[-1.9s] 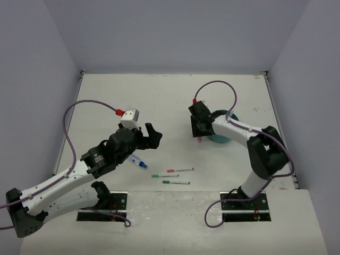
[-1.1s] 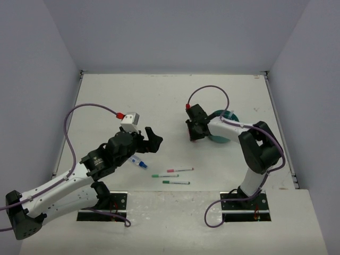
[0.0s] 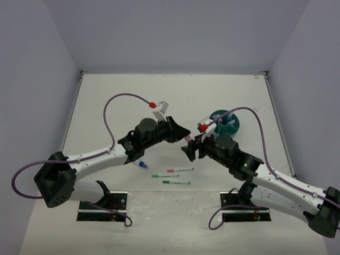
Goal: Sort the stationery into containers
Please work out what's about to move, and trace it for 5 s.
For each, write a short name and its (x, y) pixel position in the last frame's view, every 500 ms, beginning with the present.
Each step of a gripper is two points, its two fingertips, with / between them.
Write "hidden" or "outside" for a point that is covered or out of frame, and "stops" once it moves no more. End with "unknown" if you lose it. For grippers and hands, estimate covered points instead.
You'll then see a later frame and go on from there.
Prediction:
short pink highlighter: (185, 137) (207, 120) (211, 120) (212, 120) (213, 121) (214, 122) hidden (214, 124) stops
clear bottle with blue cap: (135, 160) (135, 160) (135, 160) (135, 160) (135, 160) (135, 160) (135, 160) (133, 165) (138, 166) (160, 154) (170, 151)
robot's left gripper: (188, 131)/(189, 131) (206, 112)/(208, 112) (210, 112)/(212, 112) (209, 115)/(211, 115) (204, 116)/(218, 115) (159, 99)/(177, 91) (117, 156)/(132, 143) (123, 165)/(132, 156) (127, 162)/(131, 158) (156, 150)/(159, 145) (164, 149)/(167, 144)
robot's right gripper: (182, 147)/(194, 137) (223, 135)/(241, 139) (231, 137)/(249, 141) (231, 137)/(249, 140) (227, 137)/(246, 140) (198, 147)/(216, 142) (185, 150)/(200, 143) (188, 149)/(204, 142) (185, 155)/(199, 146) (173, 161)/(181, 156) (175, 152)/(181, 151)

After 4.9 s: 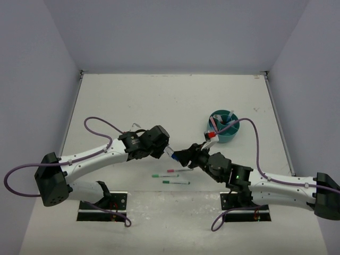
clear bottle with blue cap: (169, 151) (171, 149) (173, 147) (185, 140) (234, 120) (235, 121) (232, 121) hidden (234, 120) stops
robot's left gripper: (164, 149)/(167, 144) (164, 147)/(167, 142) (167, 146)/(170, 141) (165, 146)/(173, 130) (160, 118)/(176, 109) (148, 135)/(166, 139) (141, 142)/(158, 147) (131, 144)/(150, 148) (118, 143)/(138, 142) stops
robot's right gripper: (175, 152)/(181, 151) (174, 154)/(181, 153) (175, 153)/(178, 153) (187, 146)/(190, 145) (232, 124)/(236, 125) (242, 118)/(246, 120) (237, 118)/(244, 120) (227, 110)/(242, 112) (180, 163)/(187, 156) (183, 170)/(186, 164) (178, 169)/(180, 164)

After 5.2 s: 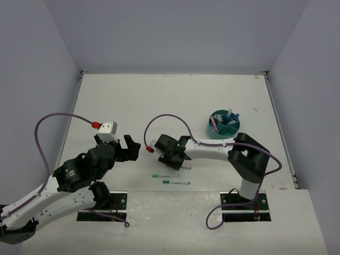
pink-capped marker: (178, 167) (180, 160) (225, 113) (232, 123) (231, 128) hidden (229, 132) stops
light green-capped marker: (165, 176) (165, 176) (165, 176) (165, 176) (165, 176) (165, 176) (165, 176) (165, 176) (165, 175) (175, 158) (231, 128)
robot's left gripper: (120, 143)/(139, 144) (121, 143)/(140, 144) (121, 143)/(140, 145) (122, 143)/(140, 144) (122, 143)/(140, 145) (122, 143)/(140, 145) (114, 142)/(132, 142) (109, 143)/(126, 141) stops
robot's right gripper: (176, 167)/(178, 162) (177, 156)/(178, 156) (224, 109)/(225, 109) (239, 120)/(239, 121) (235, 126)/(237, 128) (225, 118)/(235, 125) (170, 151)/(176, 143) (157, 177)/(159, 170) (160, 175)/(161, 172) (171, 154)/(171, 154) (233, 125)/(234, 125)

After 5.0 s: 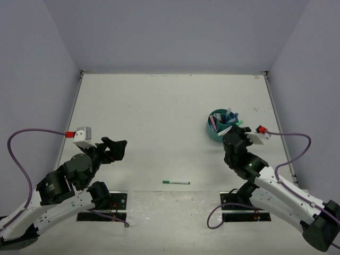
dark green-capped marker: (176, 182) (176, 182) (176, 182) (176, 182) hidden hidden hidden (236, 123) (238, 124) (234, 125) (231, 126)
robot's right gripper: (235, 125)/(236, 126) (241, 127)/(242, 128) (235, 122)/(239, 132) (207, 114)/(221, 117) (175, 183)/(180, 169) (173, 185)/(175, 177) (173, 179)/(174, 177) (230, 122)/(231, 123) (242, 124)/(243, 126) (237, 125)/(237, 127) (234, 118)/(241, 129)

